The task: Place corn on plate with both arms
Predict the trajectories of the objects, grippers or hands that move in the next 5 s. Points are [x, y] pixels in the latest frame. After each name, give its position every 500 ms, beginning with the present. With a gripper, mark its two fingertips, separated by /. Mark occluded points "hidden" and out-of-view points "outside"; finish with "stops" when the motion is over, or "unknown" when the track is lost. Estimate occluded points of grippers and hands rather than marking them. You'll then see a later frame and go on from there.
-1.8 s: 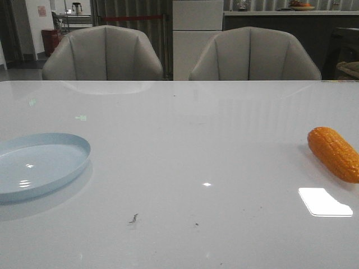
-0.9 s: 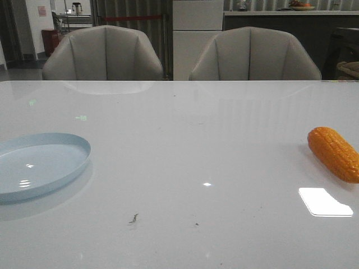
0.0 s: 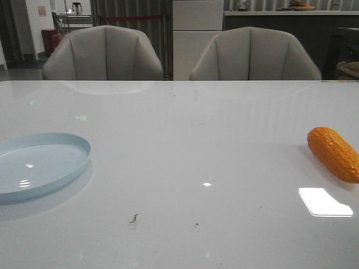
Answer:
light blue plate: [26, 166] [26, 166] [26, 166] [26, 166] [27, 166] [41, 150] [89, 87] [148, 90] [181, 144] [190, 166] [190, 166]
robot's left gripper: outside outside outside outside outside outside [25, 69]/[31, 66] [102, 91]/[108, 88] [137, 158]/[144, 156] [132, 154]/[152, 150] outside

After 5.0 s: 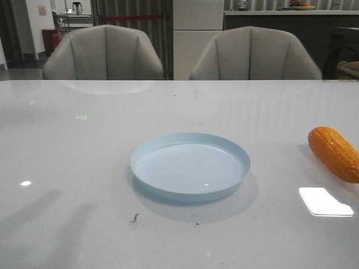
orange corn cob: [337, 155] [337, 155] [337, 155] [337, 155] [337, 155] [326, 137] [282, 115] [226, 124] [198, 150] [195, 154] [194, 155]
robot's right gripper: outside outside outside outside [323, 125]/outside [311, 149]/[339, 153] [266, 97]/[290, 99] [184, 107]/[209, 105] [172, 146]/[197, 142] [167, 137]/[197, 132] [222, 6]/[255, 8]

